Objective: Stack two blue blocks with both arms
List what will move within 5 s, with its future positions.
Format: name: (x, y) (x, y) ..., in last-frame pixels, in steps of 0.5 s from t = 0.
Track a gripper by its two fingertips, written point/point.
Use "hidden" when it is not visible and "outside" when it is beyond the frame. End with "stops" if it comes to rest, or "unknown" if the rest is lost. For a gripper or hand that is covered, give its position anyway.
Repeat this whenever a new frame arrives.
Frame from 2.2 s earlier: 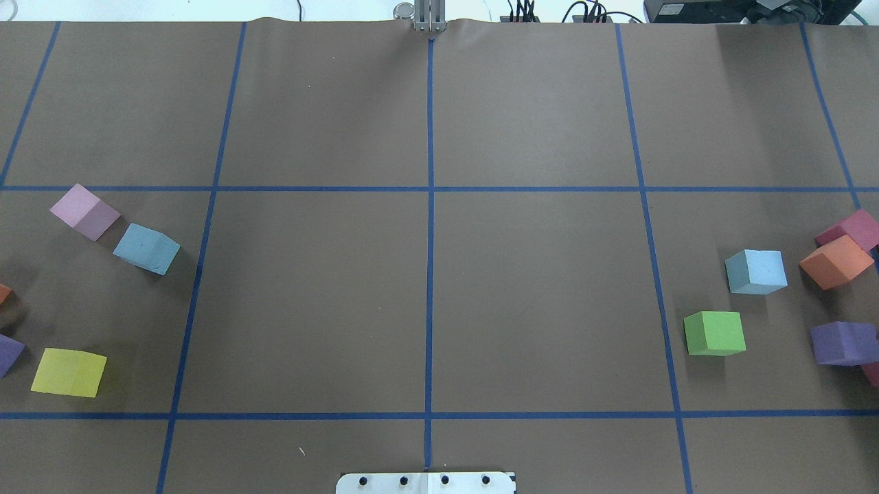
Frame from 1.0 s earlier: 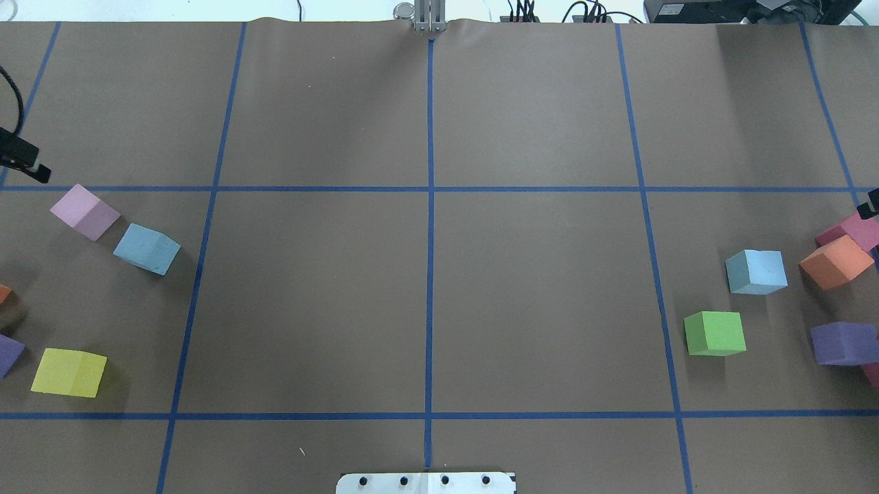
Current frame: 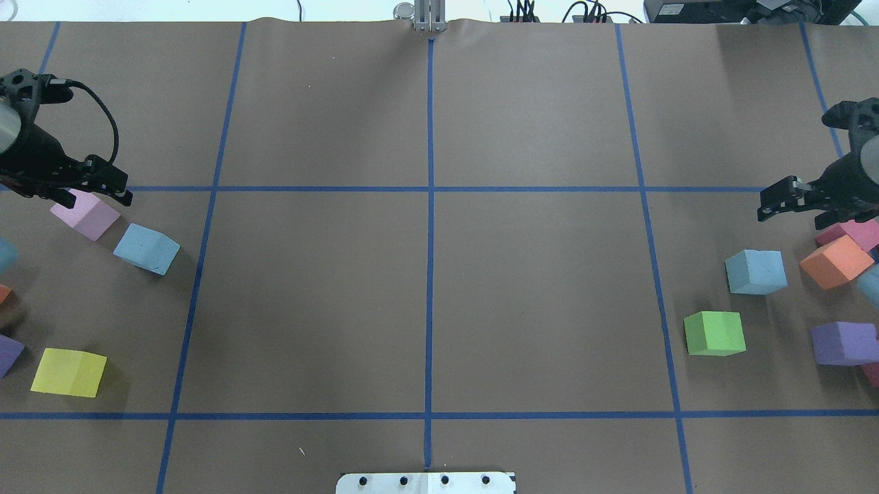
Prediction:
light blue block: (757, 272) (757, 272) (757, 272) (757, 272) (757, 272) (757, 272) (757, 272) (757, 272) (725, 252) (684, 228) (638, 211)
robot's left gripper: (75, 203)/(128, 201) (109, 213)/(157, 219) (110, 211)/(156, 223) (103, 211)/(150, 223) (102, 211)/(149, 224) (99, 214)/(146, 227) (99, 218)/(146, 231) (105, 224)/(152, 238) (106, 224)/(153, 239) (109, 228)/(156, 243) (117, 237)/(164, 251)
robot's right gripper: (762, 216)/(816, 223) (749, 224)/(803, 232) (743, 242)/(793, 248) (739, 261)/(790, 262) (737, 268)/(788, 267) (737, 270)/(788, 268) (736, 273)/(785, 270) (735, 276)/(779, 273) (727, 270)/(759, 268) (692, 243)/(725, 240) (620, 210)/(654, 207)

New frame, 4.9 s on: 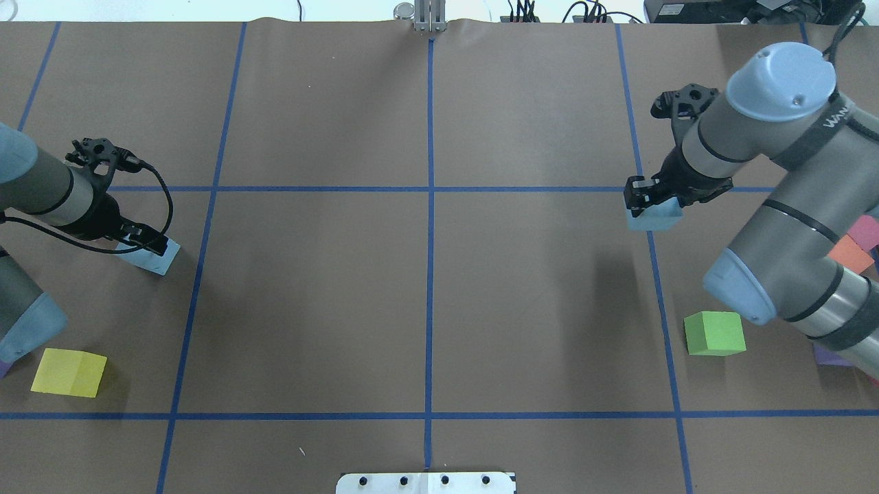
light blue block: (147, 250) (147, 249) (150, 246) (181, 230) (210, 215) (238, 202) (267, 190) (306, 181) (346, 175) (389, 185) (415, 194)
light blue block: (654, 210) (597, 212) (535, 208) (493, 205) (461, 205) (445, 211) (431, 216) stops
robot's left gripper: (115, 234)/(162, 249) (122, 241)/(165, 255) (137, 241)/(169, 251) (157, 234)/(186, 241) (205, 207)/(237, 211) (235, 193)/(268, 194) (252, 192)/(285, 192) (280, 182)/(313, 182) (336, 171)/(369, 170) (380, 181)/(412, 181) (404, 195)/(436, 196)
robot's right gripper: (639, 214)/(673, 211) (578, 215)/(612, 211) (519, 209)/(552, 206) (478, 210)/(510, 207) (436, 206)/(467, 203) (419, 216)/(449, 213) (416, 219)/(449, 217) (411, 185)/(462, 185) (448, 154)/(498, 152) (494, 141)/(543, 135) (502, 141)/(550, 135)

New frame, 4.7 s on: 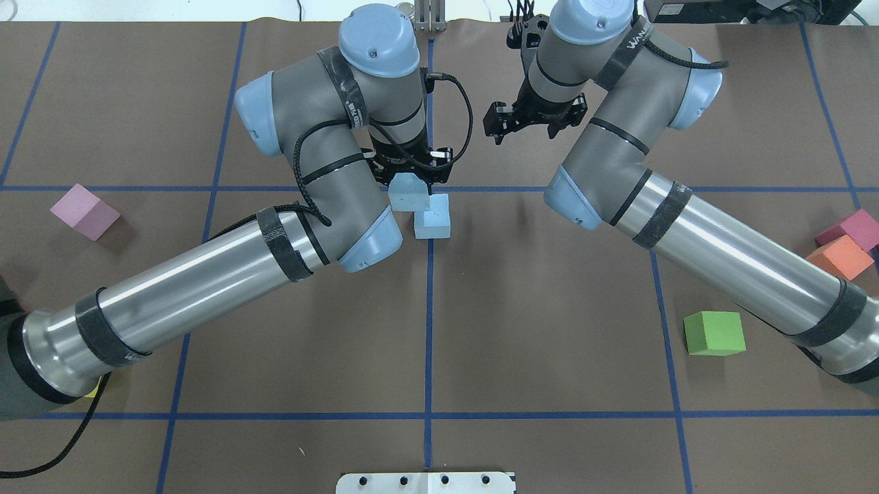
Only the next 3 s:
light blue block: (408, 189) (422, 198) stops
robot's left gripper: (393, 189)/(426, 190) (407, 198)/(440, 198) (407, 194)/(446, 195) (391, 174)/(443, 176) (298, 119)/(351, 123) (106, 53)/(161, 69) outside
robot's right gripper: (499, 140)/(548, 134) (503, 141)/(552, 135) (505, 141)/(553, 134) (538, 122)/(587, 118) (656, 118)/(706, 116) (798, 104)/(850, 111) outside

